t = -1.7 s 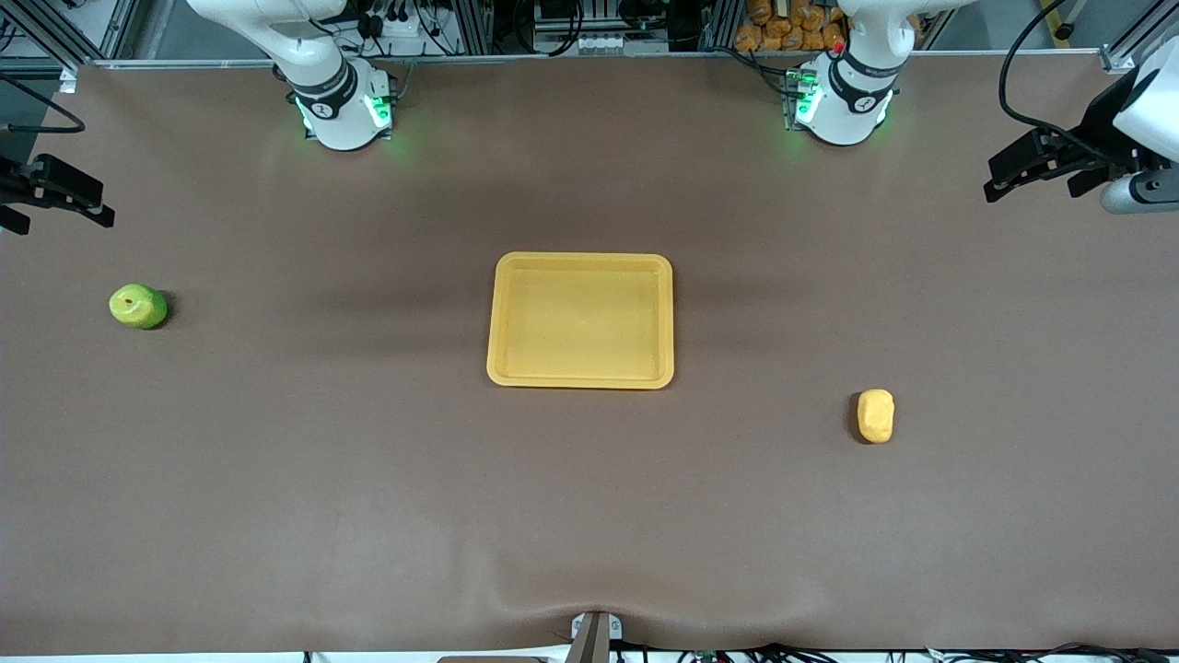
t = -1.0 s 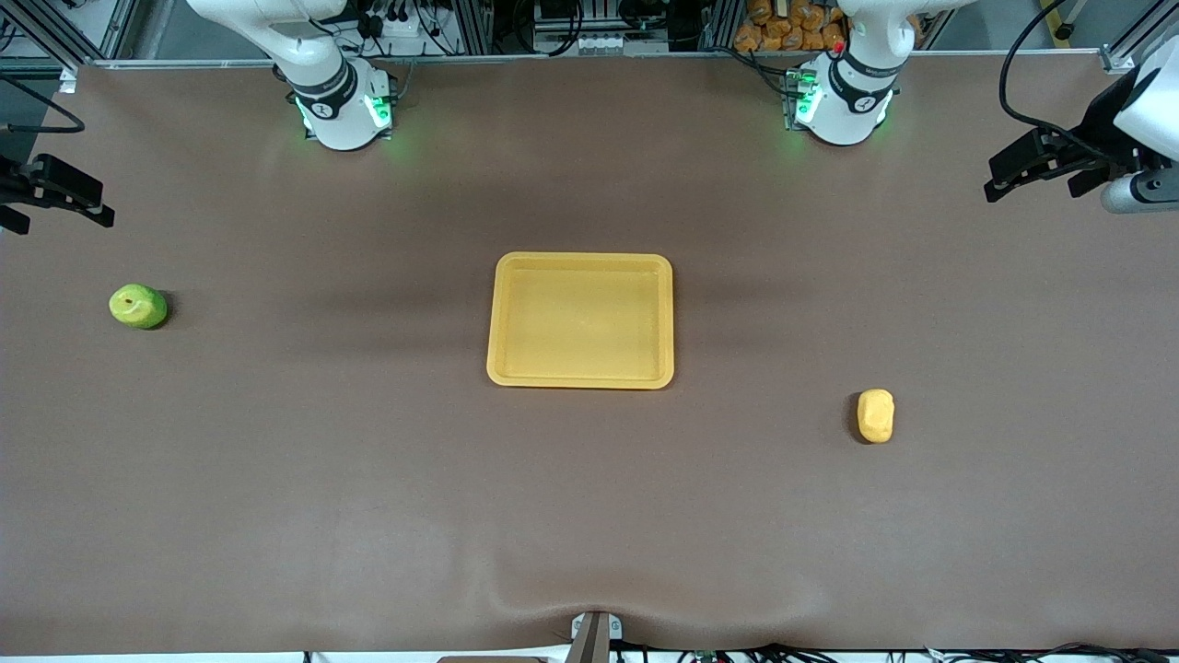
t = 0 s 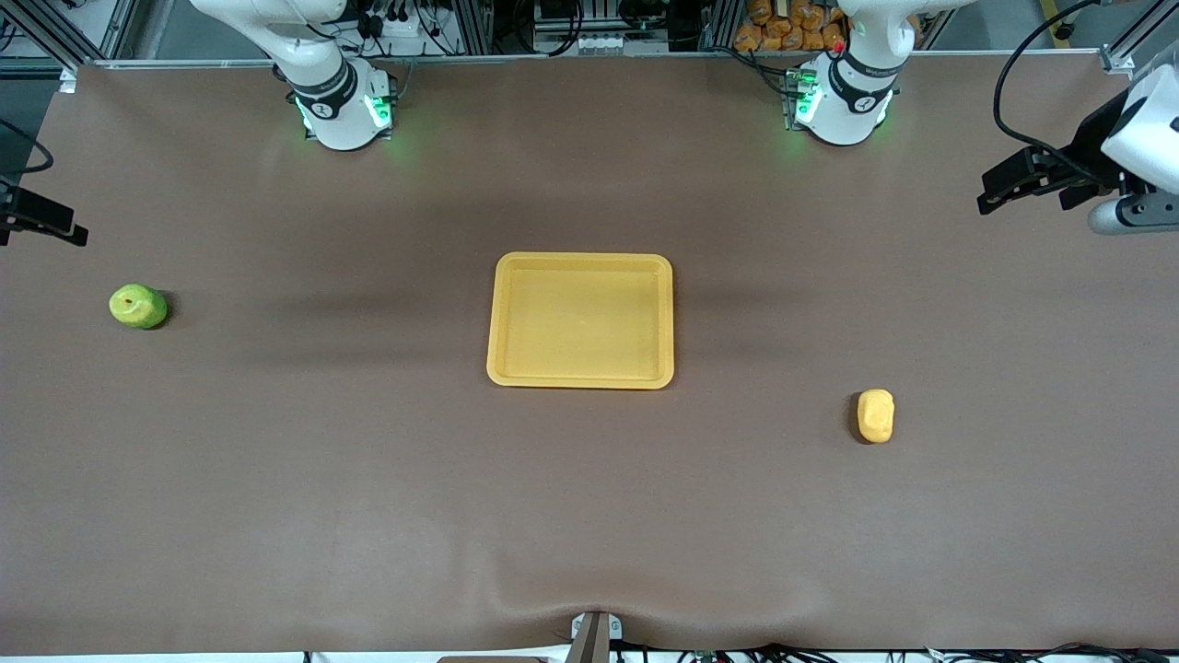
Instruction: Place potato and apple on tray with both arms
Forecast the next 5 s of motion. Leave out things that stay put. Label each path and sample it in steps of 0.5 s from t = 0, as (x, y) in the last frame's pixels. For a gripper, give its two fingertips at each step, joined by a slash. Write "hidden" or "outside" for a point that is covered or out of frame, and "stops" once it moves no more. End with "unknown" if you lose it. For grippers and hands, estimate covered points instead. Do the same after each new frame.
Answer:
robot's left gripper: (989, 213)/(1068, 207) (974, 250)/(1048, 245) (945, 289)/(1014, 285) (933, 311)/(999, 307) (917, 348)/(981, 346) (905, 367)/(966, 366) (890, 382)/(948, 381) (880, 399)/(934, 399) (869, 414)/(921, 415) (862, 423)/(913, 425) (865, 429)/(915, 430)
robot's right gripper: (11, 239)/(85, 239) (17, 254)/(84, 258) (24, 262)/(86, 270) (20, 267)/(81, 278) (24, 285)/(83, 295) (41, 295)/(97, 303) (55, 296)/(108, 303) (67, 302)/(118, 309) (82, 305)/(132, 312) (96, 306)/(144, 310) (104, 302)/(151, 307)

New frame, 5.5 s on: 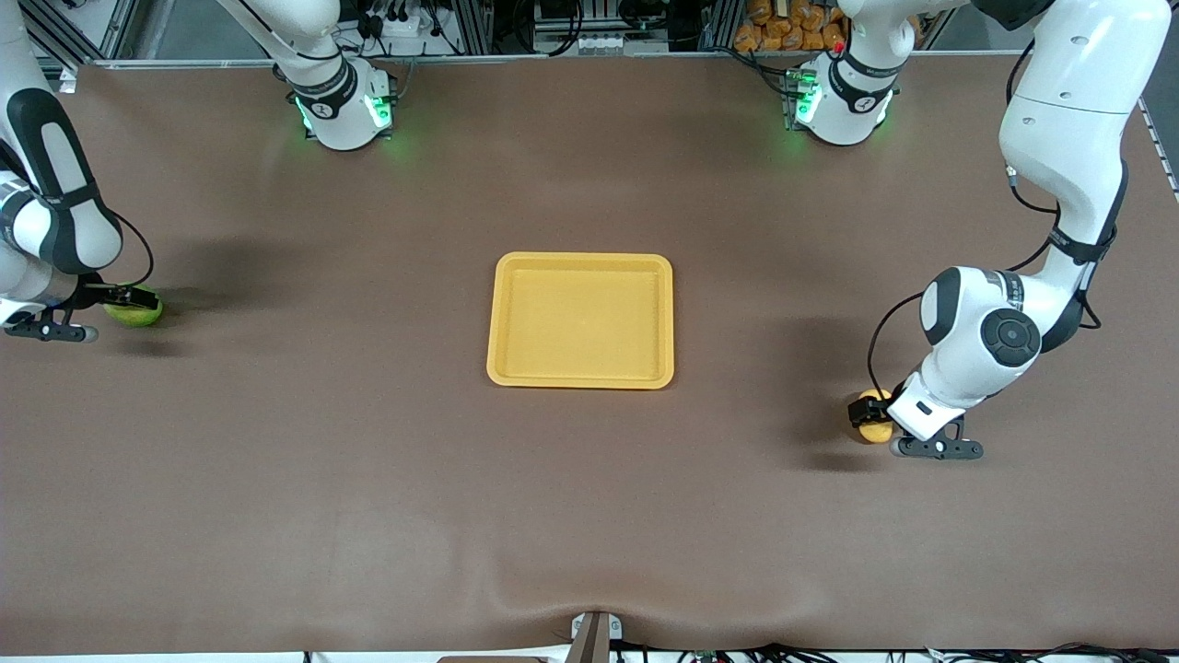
green apple: (133, 306) (121, 301) (108, 297) (102, 294) (93, 297) (101, 306) (118, 314) (148, 312) (181, 308) (214, 304) (256, 295)
yellow potato: (875, 414) (875, 415) (875, 416) (871, 416) (849, 407) (799, 389) (714, 356) (687, 344) (667, 335) (648, 326) (647, 328)
robot's left gripper: (861, 428)/(911, 430) (860, 426)/(907, 428) (864, 427)/(896, 428) (861, 428)/(891, 430) (842, 417)/(872, 420) (786, 398)/(816, 403) (701, 366)/(731, 370) (658, 341)/(688, 344) (635, 333)/(664, 334) stops
robot's right gripper: (109, 299)/(151, 303) (94, 295)/(137, 292) (82, 296)/(126, 291) (79, 292)/(122, 288) (60, 294)/(104, 288) (75, 308)/(120, 298) (92, 317)/(138, 306) (112, 313)/(157, 303) (149, 307)/(195, 301) (186, 302)/(235, 297) (231, 293)/(281, 292)

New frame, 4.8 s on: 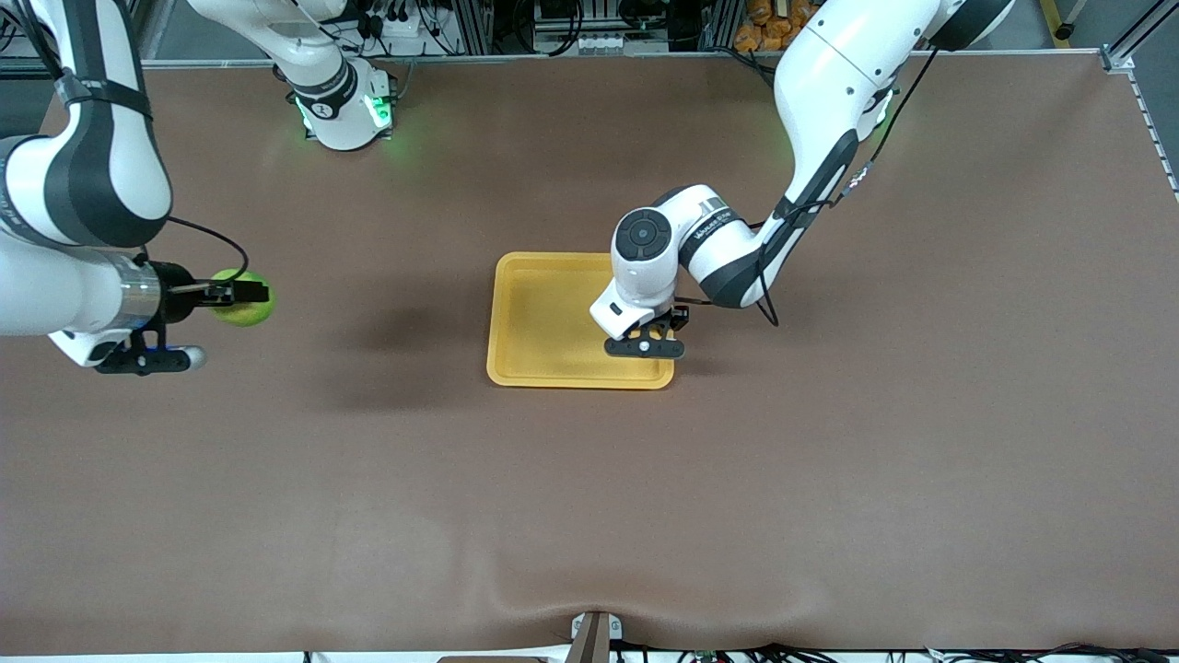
green apple: (241, 298) (286, 293) (347, 288) (410, 285) (464, 288) (499, 294) (519, 301) (524, 306) stops
robot's left gripper: (633, 334)/(661, 335) (631, 336)/(669, 338) (625, 341)/(673, 343) (639, 347)/(692, 344) (691, 353)/(751, 347) (775, 340)/(844, 334) (873, 321)/(951, 321) (948, 291)/(1032, 288) (981, 262)/(1070, 258) (1027, 239)/(1118, 236) (1026, 211)/(1114, 208)
robot's right gripper: (214, 296)/(264, 294) (255, 289)/(306, 290) (307, 282)/(357, 287) (389, 274)/(438, 282) (444, 277)/(489, 287) (481, 285)/(525, 296) (499, 295)/(540, 305) (504, 297)/(544, 309) (504, 299)/(547, 313) (501, 297)/(545, 312) (490, 291)/(538, 309)

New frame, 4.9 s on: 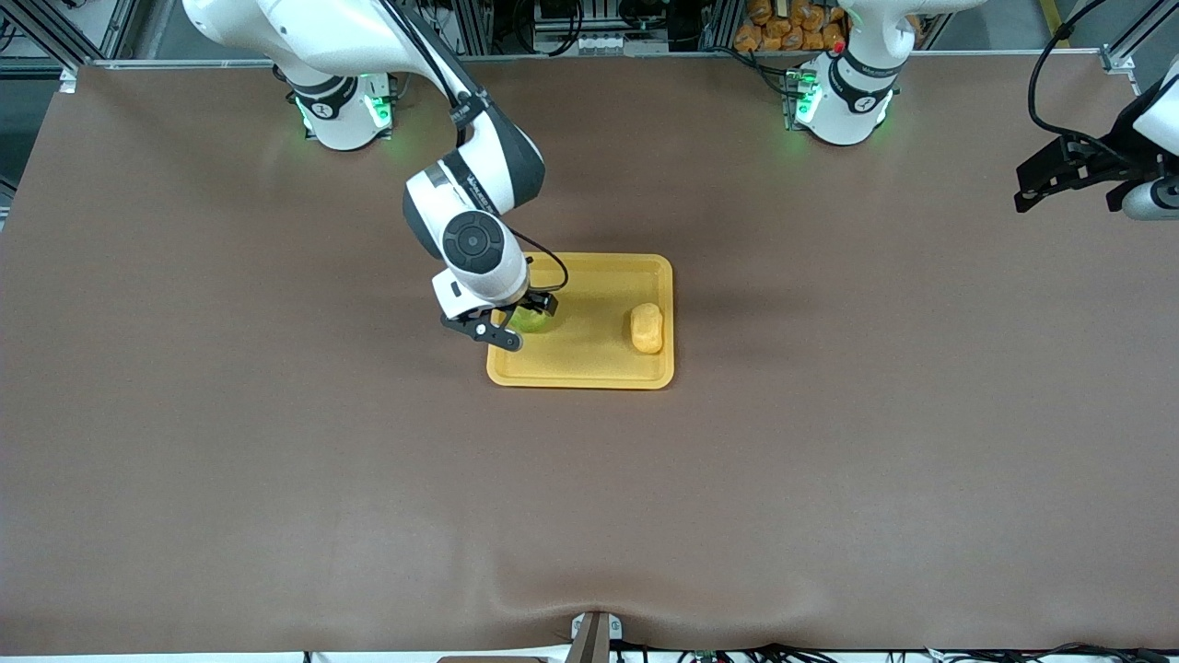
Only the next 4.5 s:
robot's left gripper: (1027, 212)/(1116, 209) (1011, 205)/(1097, 204) (995, 198)/(1082, 199) (994, 194)/(1080, 194) stops
robot's right gripper: (493, 291)/(540, 308) (463, 299)/(515, 322) (387, 297)/(443, 324) (282, 303)/(339, 333) (179, 294)/(239, 318) (103, 270)/(174, 284) (65, 246)/(143, 243) (54, 223)/(131, 213) (40, 211)/(120, 200) (39, 211)/(120, 201)

